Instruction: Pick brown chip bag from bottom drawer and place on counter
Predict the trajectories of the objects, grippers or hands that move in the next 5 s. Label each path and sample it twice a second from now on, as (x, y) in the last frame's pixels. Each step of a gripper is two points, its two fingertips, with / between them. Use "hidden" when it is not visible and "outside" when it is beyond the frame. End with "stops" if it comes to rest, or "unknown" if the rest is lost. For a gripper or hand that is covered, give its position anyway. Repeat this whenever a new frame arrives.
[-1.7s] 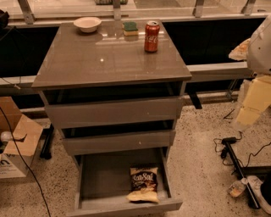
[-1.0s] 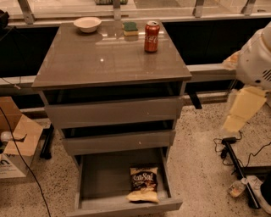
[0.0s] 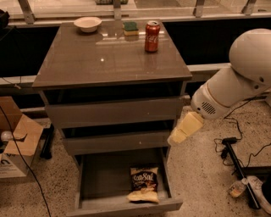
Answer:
robot gripper with yellow fingers: (171, 142)/(182, 101) (164, 143)/(178, 105) (152, 144)/(165, 117) (146, 152)/(162, 130) (144, 158)/(162, 142) (141, 159)/(161, 148) (139, 161)/(162, 155) (138, 164)/(163, 162) (138, 169)/(163, 168) (138, 172)/(164, 172) (137, 172)/(164, 175)

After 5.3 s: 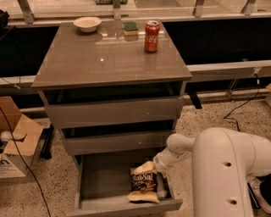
brown chip bag: (144, 184) (144, 184) (144, 184) (143, 184) (142, 185) (143, 185) (146, 184) (150, 177) (156, 171) (164, 168) (171, 152)
robot gripper with yellow fingers: (135, 172)/(164, 176) (135, 174)/(161, 184) (135, 178)/(160, 189) (136, 182)/(158, 191) (139, 186)/(153, 191) (143, 186)/(151, 188) (145, 183)/(152, 185) (150, 177)/(157, 178) (155, 173)/(163, 170) (163, 175)/(170, 170) (171, 161)/(181, 156)

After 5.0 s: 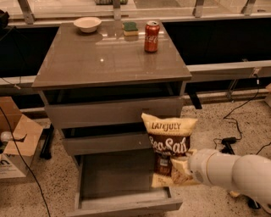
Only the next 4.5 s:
brown chip bag: (171, 152) (179, 121) (182, 111) (174, 93) (158, 76) (139, 58) (117, 39) (109, 33) (110, 40) (110, 45)
robot gripper with yellow fingers: (171, 161)/(181, 156) (179, 133)/(190, 127) (182, 124)/(193, 118) (176, 107)/(187, 98) (164, 89)/(173, 78) (147, 70)/(155, 59) (129, 50)/(134, 39) (119, 42)/(124, 30) (117, 45)/(122, 34) (116, 47)/(120, 37)

